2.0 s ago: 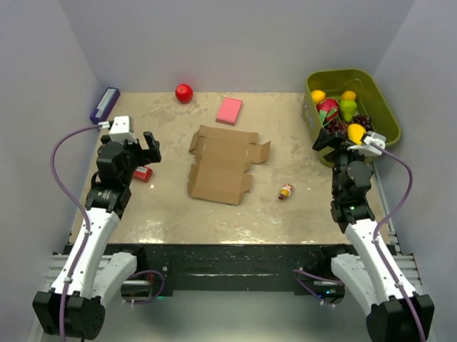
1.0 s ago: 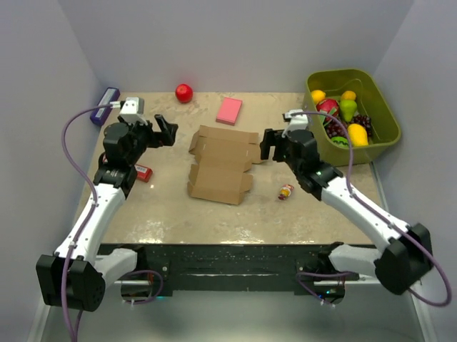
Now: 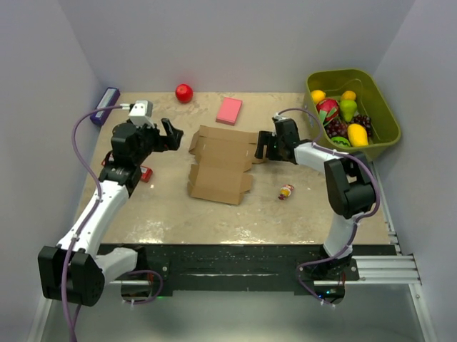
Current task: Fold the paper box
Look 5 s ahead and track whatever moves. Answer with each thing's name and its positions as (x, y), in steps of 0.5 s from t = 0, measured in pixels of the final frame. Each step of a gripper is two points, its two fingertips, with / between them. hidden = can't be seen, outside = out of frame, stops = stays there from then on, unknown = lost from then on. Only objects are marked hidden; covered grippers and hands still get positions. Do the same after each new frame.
brown cardboard box: (224, 164) (224, 167) (228, 156) (230, 161) (232, 166) (233, 170) (244, 167) (244, 171) (244, 179) (245, 187) (242, 194)
robot's left gripper: (159, 130)/(181, 131) (158, 129)/(180, 130) (173, 143)/(193, 144) (178, 146)/(197, 148) (186, 146)/(201, 147) (198, 155)/(200, 156) (197, 158)/(197, 158) (198, 163)/(198, 163) (201, 171)/(201, 171) stops
robot's right gripper: (256, 155)/(274, 156) (263, 152)/(263, 152) (266, 134)/(266, 134) (268, 138)/(268, 138) (268, 143)/(268, 143) (268, 146)/(268, 146) (271, 140)/(271, 140) (275, 137)/(291, 131) (263, 143)/(282, 125) (236, 159)/(247, 138) (237, 156)/(240, 148)

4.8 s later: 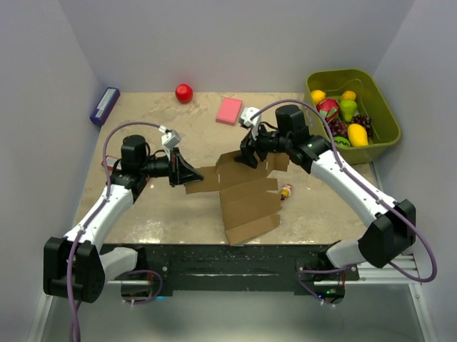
brown cardboard box: (245, 192) (236, 196) (236, 199) (236, 199) (236, 199) (237, 199) (237, 198) (237, 198) (239, 200) (241, 201) (243, 203)
robot's left gripper: (203, 176)/(203, 176) (197, 165)/(202, 171) (197, 145)/(209, 156) (216, 152)/(225, 161) (224, 157)/(231, 166) (229, 156)/(237, 164) (200, 175)/(215, 181) (200, 179)/(213, 184) (217, 181)/(217, 181) (227, 183)/(228, 184) (233, 191)/(236, 193)
robot's right gripper: (235, 158)/(241, 143) (237, 159)/(237, 159) (240, 164)/(240, 164) (238, 164)/(239, 164) (239, 164)/(239, 164) (243, 164)/(243, 164) (242, 163)/(242, 163) (241, 163)/(242, 163) (241, 165)/(241, 165) (242, 167)/(242, 167) (243, 169)/(243, 169)

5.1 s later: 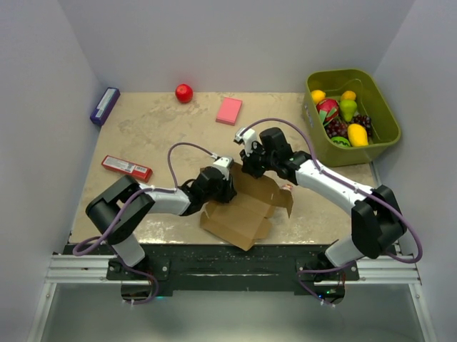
brown cardboard box: (243, 204) (241, 197) (242, 193) (241, 190) (236, 190) (234, 191) (234, 192) (234, 192) (234, 194) (229, 195) (234, 201)
robot's left gripper: (233, 191)/(236, 193) (227, 186)/(240, 191) (222, 203)/(230, 205) (226, 203)/(231, 205) (221, 191)/(232, 194) (212, 156)/(228, 164) (219, 152)/(233, 162) (226, 158)/(229, 161) (220, 159)/(220, 159) (200, 165)/(200, 165) (199, 174)/(199, 174)
robot's right gripper: (243, 169)/(243, 169) (245, 163)/(245, 163) (248, 158)/(248, 158) (241, 166)/(241, 166) (243, 164)/(243, 164) (242, 165)/(242, 165) (241, 166)/(241, 166) (240, 166)/(241, 165) (236, 172)/(250, 162) (227, 162)/(240, 166) (224, 158)/(231, 169)

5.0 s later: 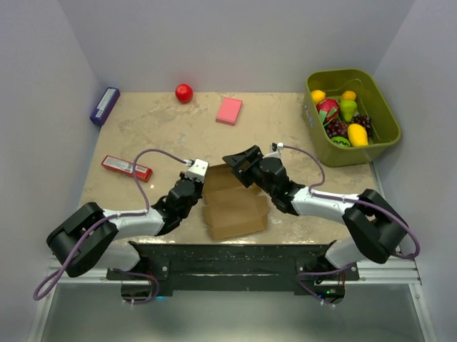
brown cardboard box: (234, 201) (237, 200) (239, 182) (236, 187) (237, 187) (239, 187) (241, 185) (243, 183) stops
robot's left gripper: (199, 174)/(199, 174) (200, 175)/(200, 175) (196, 168)/(214, 176) (177, 165)/(199, 168) (172, 190)/(192, 189) (190, 190)/(207, 194) (194, 185)/(211, 191) (199, 179)/(216, 188) (205, 180)/(217, 187) (200, 175)/(217, 182) (206, 181)/(223, 193)
robot's right gripper: (224, 158)/(231, 169) (229, 160)/(232, 167) (228, 160)/(228, 160) (233, 165)/(233, 165) (235, 165)/(235, 165) (235, 165)/(235, 165) (235, 164)/(235, 164) (236, 163)/(236, 163) stops

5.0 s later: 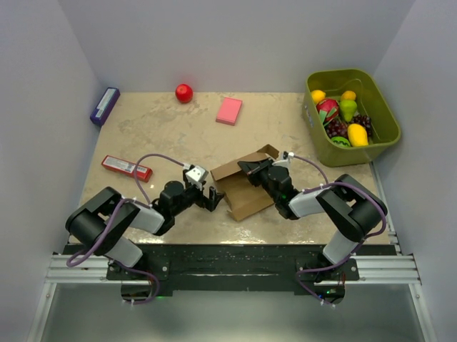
brown cardboard box: (246, 182) (246, 182) (247, 182) (247, 182) (246, 181) (246, 181) (245, 179) (244, 179) (243, 181) (241, 187) (239, 192)
robot's left gripper: (206, 181)/(224, 193) (209, 179)/(225, 191) (214, 176)/(225, 183) (211, 172)/(219, 176) (211, 170)/(217, 173) (212, 169)/(218, 171) (209, 169)/(215, 170) (210, 170)/(219, 173) (210, 171)/(221, 176) (211, 168)/(223, 177) (206, 173)/(222, 187)
robot's right gripper: (239, 163)/(239, 163) (239, 163)/(239, 163) (240, 163)/(241, 163) (242, 163)/(242, 163) (242, 162)/(242, 162) (242, 162)/(242, 162) (240, 163)/(240, 163) (239, 163)/(239, 163) (238, 164)/(238, 164) (236, 168)/(236, 168) (234, 171)/(234, 171)

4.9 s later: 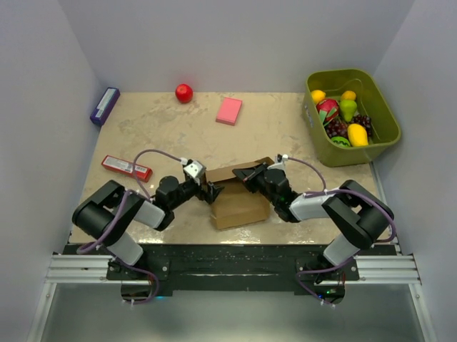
brown cardboard box: (239, 192) (241, 193) (241, 193) (241, 192) (242, 192) (244, 190) (246, 189) (247, 187) (249, 186) (251, 182) (246, 188)
robot's left gripper: (208, 171)/(224, 185) (199, 182)/(215, 196) (192, 178)/(208, 187) (196, 192)/(208, 198) (199, 190)/(210, 196) (205, 186)/(215, 193) (212, 180)/(221, 186) (215, 178)/(222, 182) (218, 175)/(226, 178) (216, 174)/(224, 176) (211, 177)/(217, 180)
robot's right gripper: (234, 171)/(234, 171) (239, 169)/(239, 169) (240, 169)/(240, 169) (239, 169)/(239, 169) (239, 169)/(239, 169) (239, 169)/(239, 169) (239, 168)/(240, 168) (240, 166)/(241, 167) (243, 166)/(243, 166) (243, 166)/(248, 173) (268, 158)/(287, 165)

